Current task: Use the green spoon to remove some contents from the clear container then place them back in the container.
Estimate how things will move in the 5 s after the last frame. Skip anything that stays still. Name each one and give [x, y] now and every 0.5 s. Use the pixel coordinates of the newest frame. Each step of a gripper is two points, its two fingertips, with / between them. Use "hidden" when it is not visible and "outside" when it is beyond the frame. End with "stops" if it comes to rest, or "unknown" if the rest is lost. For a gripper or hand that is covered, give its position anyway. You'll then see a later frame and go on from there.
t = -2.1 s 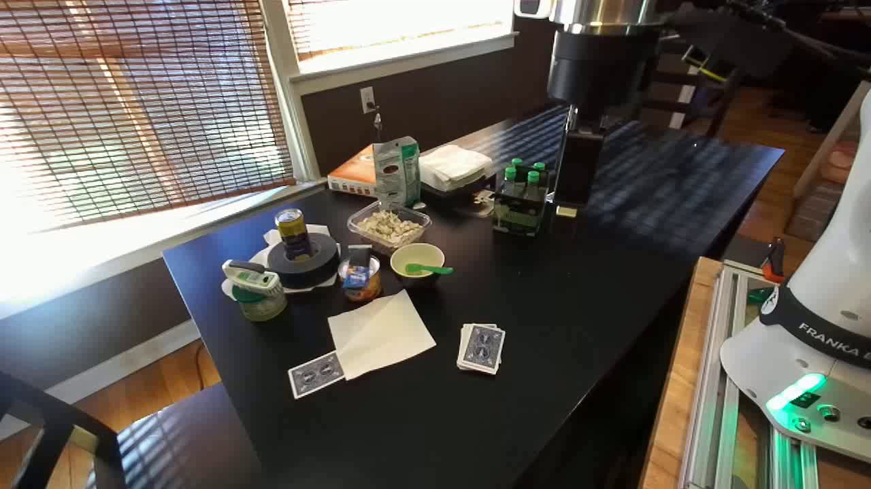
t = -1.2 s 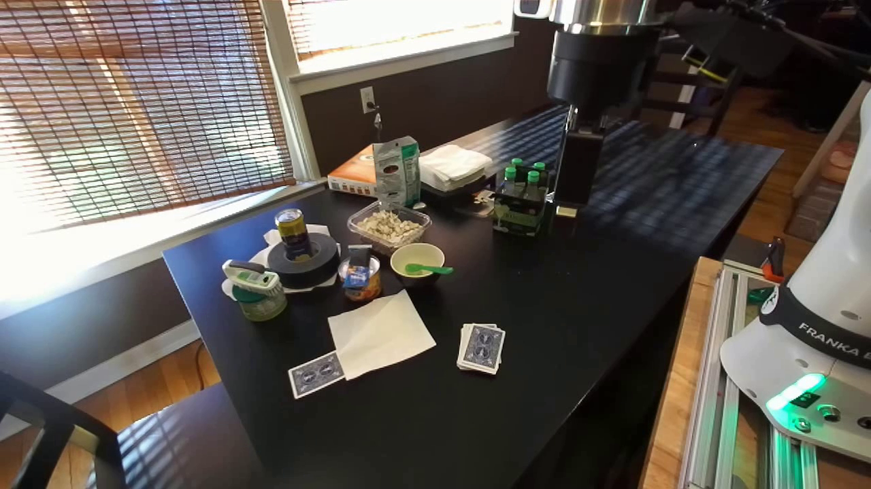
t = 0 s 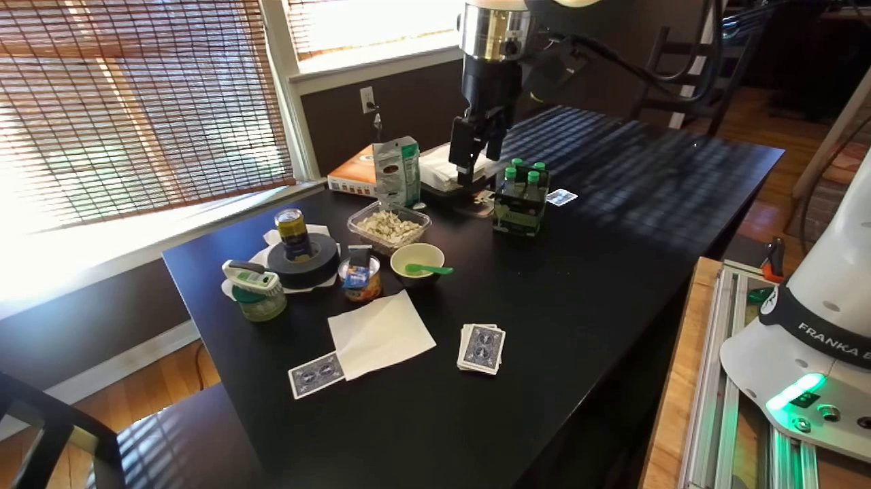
green spoon: [427, 269] [427, 269] [427, 269] [427, 269] [427, 269] [427, 269] [427, 269] [427, 269] [427, 269] [426, 269] [434, 250]
gripper: [491, 158]/[465, 182] [490, 156]/[463, 180] [490, 174]/[463, 197] [478, 195]/[453, 217] [485, 223]/[460, 245] [464, 252]/[437, 273] [457, 263]/[432, 284] [453, 266]/[435, 281] [450, 268]/[438, 277] [448, 271]/[440, 276] [454, 256]/[446, 262]

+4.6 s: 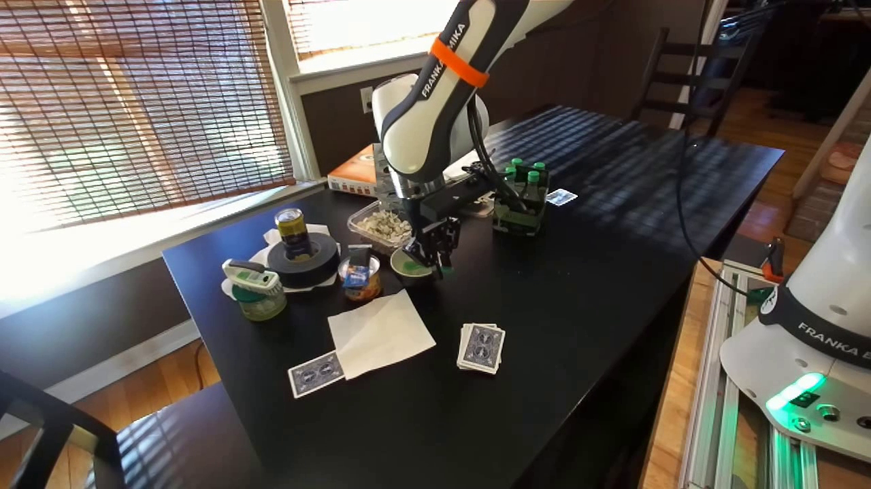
green spoon: [426, 269] [436, 245] [430, 219] [424, 192] [437, 165] [435, 180] [429, 193] [427, 200] [428, 208] [431, 216] [433, 220]
gripper: [448, 271]/[440, 276] [458, 247]/[450, 253] [456, 194]/[448, 198] [449, 189]/[441, 193] [463, 152]/[454, 156] [453, 169]/[445, 174] [447, 182]/[439, 187] [443, 191]/[435, 196] [446, 203]/[439, 208] [447, 209]/[440, 214] [455, 212]/[448, 217]

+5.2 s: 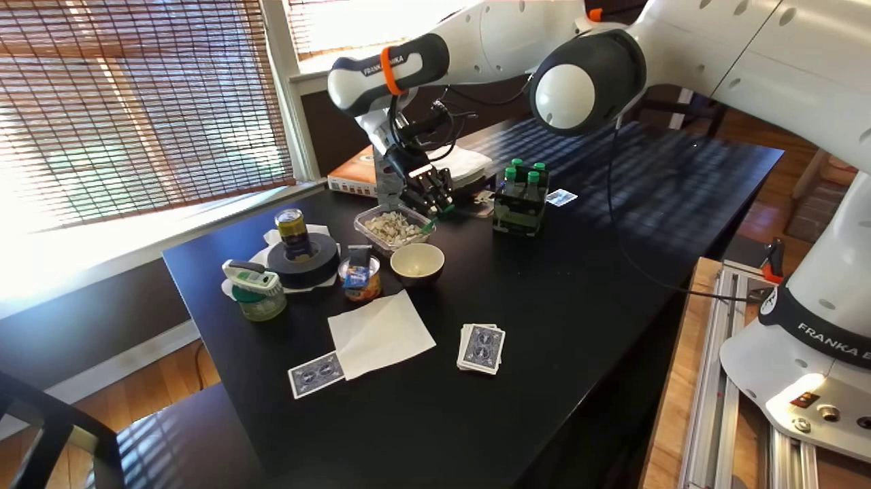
green spoon: [433, 221] [424, 219] [422, 219] [420, 226] [413, 235] [400, 233] [385, 227] [383, 226] [385, 220] stops
clear container of pale food: [395, 230] [395, 230] [395, 230] [395, 230] [393, 231] [387, 229] [373, 225] stops
gripper: [455, 215]/[447, 219] [444, 212]/[437, 217] [443, 213]/[435, 218] [447, 222]/[439, 227] [437, 239]/[430, 243] [425, 236]/[417, 240] [412, 231]/[405, 235] [408, 230]/[400, 234] [410, 218]/[402, 222] [407, 211]/[398, 215] [406, 211]/[398, 215]

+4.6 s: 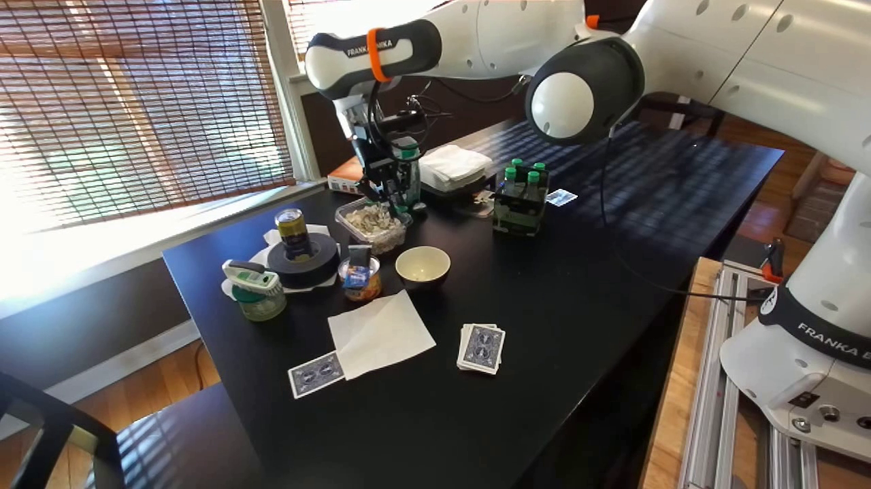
green spoon: [382, 216] [382, 215] [382, 213] [380, 211] [368, 209] [366, 209] [364, 205] [360, 190] [367, 186] stops
gripper: [406, 211]/[398, 215] [407, 211]/[399, 215] [410, 210]/[403, 215] [405, 209]/[399, 214] [393, 210]/[388, 214] [392, 209]/[387, 213] [390, 208]/[384, 213] [389, 200]/[384, 204] [398, 191]/[393, 195] stops

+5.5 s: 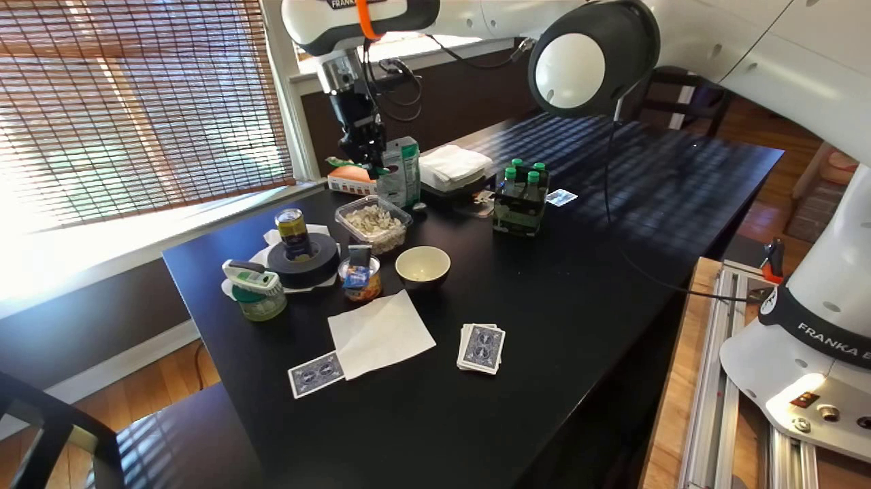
green spoon: [355, 166] [359, 151] [359, 148] [357, 150] [340, 159] [330, 168] [343, 171] [352, 171] [354, 171] [348, 161] [339, 147]
gripper: [384, 174]/[378, 178] [391, 159]/[385, 162] [390, 155]/[384, 159] [390, 155]/[384, 159] [374, 164]/[369, 168] [358, 178]/[350, 182] [367, 185]/[359, 189] [375, 191]/[367, 194] [376, 192]/[368, 195] [360, 161]/[351, 164] [360, 150]/[351, 154]

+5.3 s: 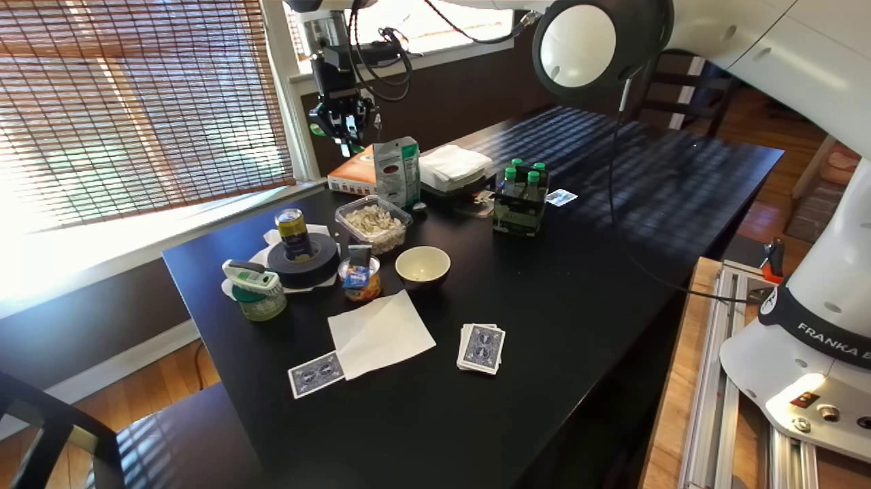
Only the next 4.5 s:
green spoon: [333, 137] [338, 136] [339, 136] [352, 149] [365, 162] [376, 185] [388, 190] [395, 177] [401, 176] [401, 167]
gripper: [361, 151]/[352, 154] [364, 151]/[355, 154] [364, 151]/[356, 155] [364, 151]/[356, 155] [380, 157]/[372, 160] [399, 199]/[390, 202] [415, 193]/[406, 196] [420, 179]/[411, 181] [424, 181]/[417, 184] [425, 165]/[420, 168]

